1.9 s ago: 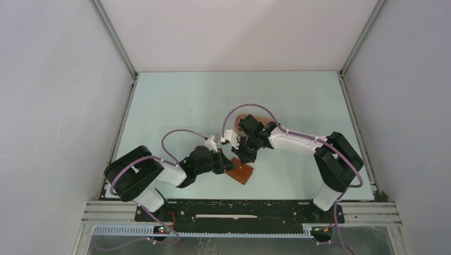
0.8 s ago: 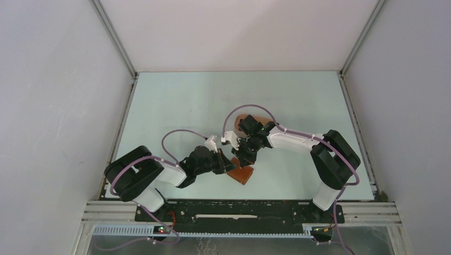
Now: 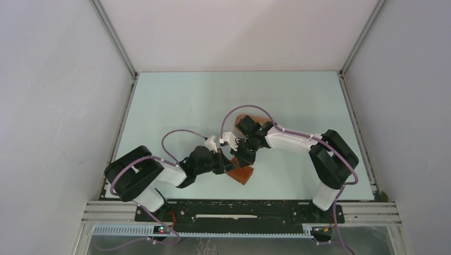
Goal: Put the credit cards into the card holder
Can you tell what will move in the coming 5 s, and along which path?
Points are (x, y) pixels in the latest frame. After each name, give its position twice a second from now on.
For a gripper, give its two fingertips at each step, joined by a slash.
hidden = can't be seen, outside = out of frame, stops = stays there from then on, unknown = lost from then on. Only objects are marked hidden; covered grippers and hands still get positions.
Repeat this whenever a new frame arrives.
robot's left gripper: (237, 166)/(237, 166) (236, 166)/(236, 166) (236, 167)/(236, 167) (231, 168)/(232, 168) (223, 166)/(226, 166) (223, 166)/(225, 166) (226, 167)/(228, 167) (227, 166)/(229, 167) (209, 150)/(222, 153) (174, 127)/(191, 127) (166, 128)/(185, 129)
robot's right gripper: (240, 167)/(240, 167) (240, 170)/(240, 170) (239, 173)/(239, 171) (239, 171)/(239, 163) (241, 168)/(241, 160) (245, 166)/(245, 158) (246, 164)/(246, 156) (251, 155)/(252, 146) (272, 140)/(277, 125) (291, 126)/(306, 113) (294, 120)/(309, 111)

